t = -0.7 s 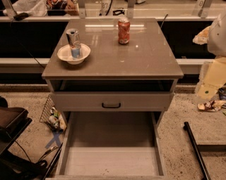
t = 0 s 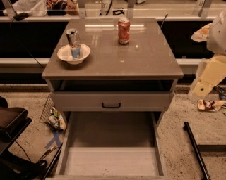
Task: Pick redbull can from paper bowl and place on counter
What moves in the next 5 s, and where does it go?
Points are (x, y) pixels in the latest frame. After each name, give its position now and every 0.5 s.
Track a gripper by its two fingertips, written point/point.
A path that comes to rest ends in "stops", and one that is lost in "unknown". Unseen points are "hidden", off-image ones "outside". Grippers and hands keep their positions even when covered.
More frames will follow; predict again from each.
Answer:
robot gripper: (191, 97)/(192, 38) (162, 85)/(172, 33) (145, 75)/(160, 28) (134, 68)/(151, 24) (123, 60)/(143, 19) (99, 50)/(120, 17) (75, 44)/(95, 17) (67, 46)/(86, 20) (62, 47)/(77, 26) (60, 46)/(70, 33) (61, 43)/(67, 35)

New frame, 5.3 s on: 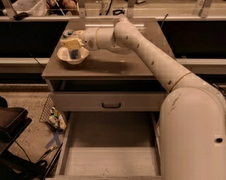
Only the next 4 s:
Red Bull can: (72, 45) (70, 32) (84, 25) (100, 26) (113, 35) (113, 42) (113, 46) (112, 48) (112, 50)
robot gripper: (61, 42)/(66, 35) (59, 27)/(64, 21) (72, 20)/(78, 13) (89, 21)/(95, 13) (102, 30)/(107, 22) (103, 36)/(108, 29) (103, 40)/(108, 33) (103, 43)/(107, 36) (102, 45)/(106, 38)

